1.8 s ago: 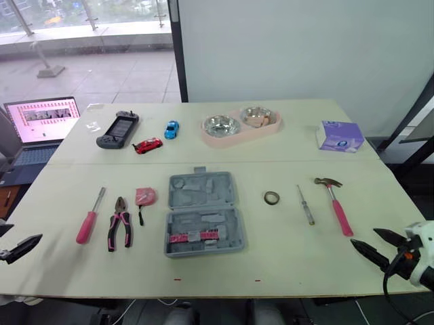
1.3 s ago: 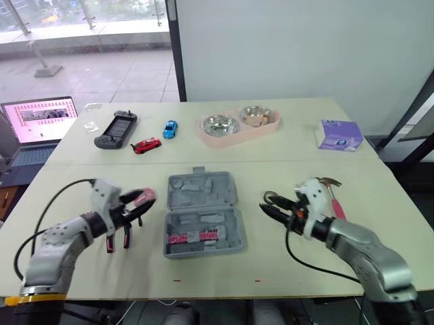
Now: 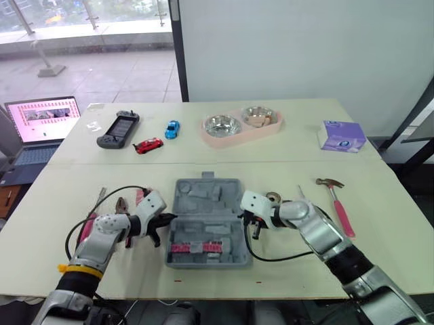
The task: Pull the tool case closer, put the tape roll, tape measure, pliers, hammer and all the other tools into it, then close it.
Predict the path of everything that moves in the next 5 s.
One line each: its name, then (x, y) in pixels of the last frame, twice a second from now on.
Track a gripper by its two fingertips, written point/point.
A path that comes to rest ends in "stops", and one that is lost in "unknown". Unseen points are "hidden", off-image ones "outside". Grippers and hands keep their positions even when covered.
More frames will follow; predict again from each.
grey tool case: (209, 221) (219, 249) (225, 260) (227, 263) (225, 263) (225, 263) (225, 263) (225, 263) (225, 263) (221, 263) (221, 263)
left gripper: (175, 216)/(178, 217) (181, 243)/(184, 244) (185, 253)/(189, 255) (187, 253)/(191, 255) (180, 254)/(183, 257) (85, 234)/(90, 236) (0, 254)/(29, 264) (43, 235)/(67, 246) (147, 226)/(157, 259) (160, 221)/(169, 255) (160, 225)/(170, 259)
right gripper: (241, 215)/(238, 217) (252, 240)/(250, 242) (259, 251)/(256, 253) (262, 254)/(259, 256) (275, 255)/(272, 257) (328, 237)/(323, 239) (380, 238)/(361, 254) (362, 230)/(342, 247) (282, 199)/(263, 215) (275, 198)/(260, 213) (270, 194)/(258, 212)

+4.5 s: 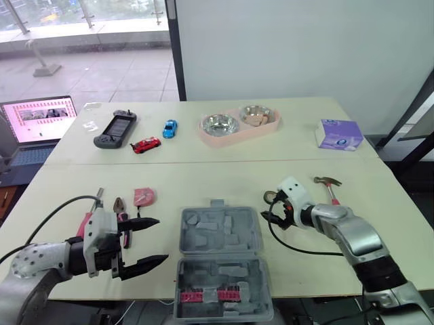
black tape roll: (271, 198) (267, 194) (269, 195) (271, 196) (274, 197) (281, 210) (276, 209) (261, 194) (189, 216) (184, 221) (182, 220)
left gripper: (160, 221)/(169, 255) (160, 225)/(170, 259) (161, 226)/(172, 259) (162, 227)/(174, 260) (163, 227)/(176, 261) (165, 230)/(178, 263) (165, 230)/(178, 263) (158, 229)/(171, 260) (141, 227)/(155, 253) stops
right gripper: (275, 198)/(260, 213) (270, 194)/(258, 212) (271, 195)/(261, 208) (272, 195)/(264, 204) (273, 195)/(268, 200) (280, 207)/(276, 215) (275, 206)/(271, 212) (263, 190)/(257, 197) (191, 212)/(186, 219) (186, 217)/(181, 223) (183, 217)/(178, 224)

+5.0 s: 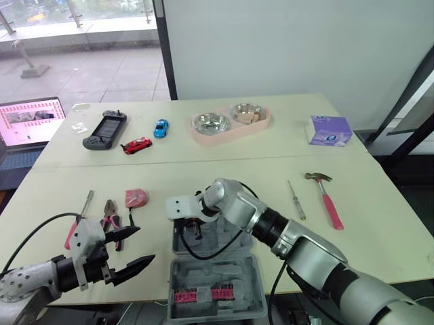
left gripper: (141, 228)/(155, 255) (141, 226)/(156, 253) (141, 224)/(156, 250) (141, 224)/(156, 250) (142, 226)/(156, 252) (141, 226)/(156, 253) (141, 226)/(156, 252) (140, 225)/(155, 251) (139, 222)/(155, 248) (66, 240)/(88, 256) (13, 256)/(37, 269)
right gripper: (183, 217)/(178, 224) (184, 216)/(179, 223) (182, 213)/(177, 222) (175, 213)/(172, 224) (177, 216)/(176, 227) (178, 216)/(178, 227) (177, 215)/(176, 225) (176, 213)/(175, 223) (172, 205)/(168, 216) (279, 195)/(275, 205) (365, 226)/(349, 245)

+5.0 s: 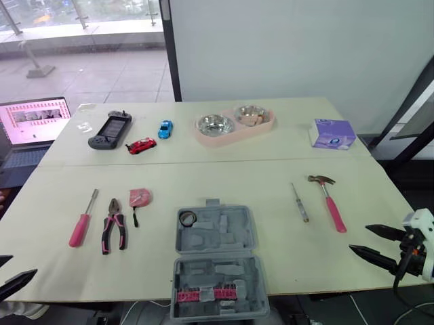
pink tape measure: (141, 198) (141, 198) (144, 196) (144, 196) (145, 196) (142, 198) (146, 197) (147, 196) (147, 196) (147, 199) (144, 212)
left gripper: (13, 256)/(37, 269) (77, 239)/(99, 252) (140, 205)/(152, 202) (142, 206)/(158, 203) (142, 205)/(160, 203) (141, 210)/(150, 207) (138, 212)/(142, 210) (143, 210)/(149, 208) (143, 209)/(149, 206) (140, 211)/(143, 209) (143, 225)/(146, 223)
right gripper: (365, 226)/(349, 245) (323, 202)/(304, 219) (256, 185)/(243, 209) (242, 184)/(232, 211) (241, 180)/(232, 207) (247, 175)/(238, 201) (250, 173)/(241, 199) (251, 172)/(243, 198) (252, 172)/(243, 197) stops

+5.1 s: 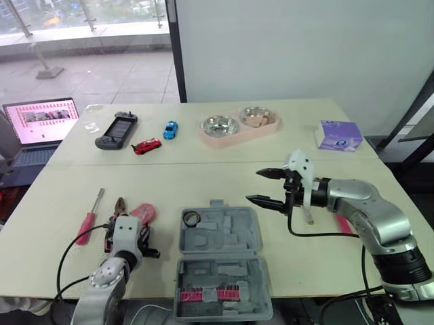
pink tape measure: (143, 215) (149, 256) (146, 276) (144, 276) (144, 276) (144, 276) (144, 277) (144, 278) (143, 279) (153, 257) (177, 222)
left gripper: (144, 228)/(147, 226) (147, 274)/(151, 274) (132, 292)/(136, 293) (129, 292)/(132, 293) (112, 286)/(108, 321) (108, 261)/(97, 305) (125, 262)/(112, 303) (142, 264)/(128, 301) (152, 265)/(137, 299) (157, 241)/(150, 273) (176, 205)/(176, 240)
right gripper: (256, 173)/(245, 197) (258, 173)/(248, 196) (256, 181)/(251, 209) (253, 202)/(256, 239) (255, 204)/(258, 240) (253, 202)/(252, 238) (258, 201)/(255, 237) (262, 200)/(258, 235) (265, 198)/(260, 233) (257, 196)/(251, 227) (241, 196)/(235, 221)

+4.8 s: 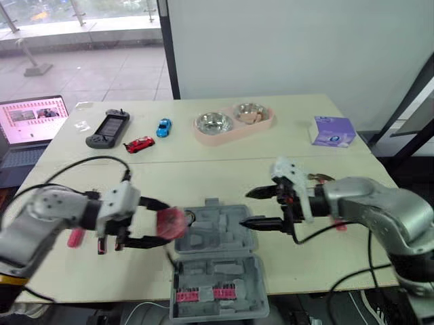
pink tape measure: (172, 223) (186, 219) (201, 215) (224, 216) (284, 241) (286, 247) (288, 252) (289, 256) (288, 256) (287, 255) (261, 231)
left gripper: (170, 207)/(170, 240) (185, 203)/(187, 239) (200, 199)/(204, 238) (206, 202)/(212, 243) (176, 232)/(181, 274) (175, 236)/(179, 280) (174, 240)/(176, 286) (173, 244)/(174, 292) (172, 247)/(174, 295) (170, 249)/(173, 298) (169, 245)/(173, 292)
right gripper: (245, 195)/(239, 223) (234, 199)/(229, 218) (224, 202)/(220, 213) (227, 210)/(225, 214) (286, 234)/(283, 238) (288, 235)/(287, 249) (290, 235)/(290, 261) (290, 236)/(293, 270) (288, 238)/(291, 269) (285, 241)/(289, 268) (261, 219)/(264, 245)

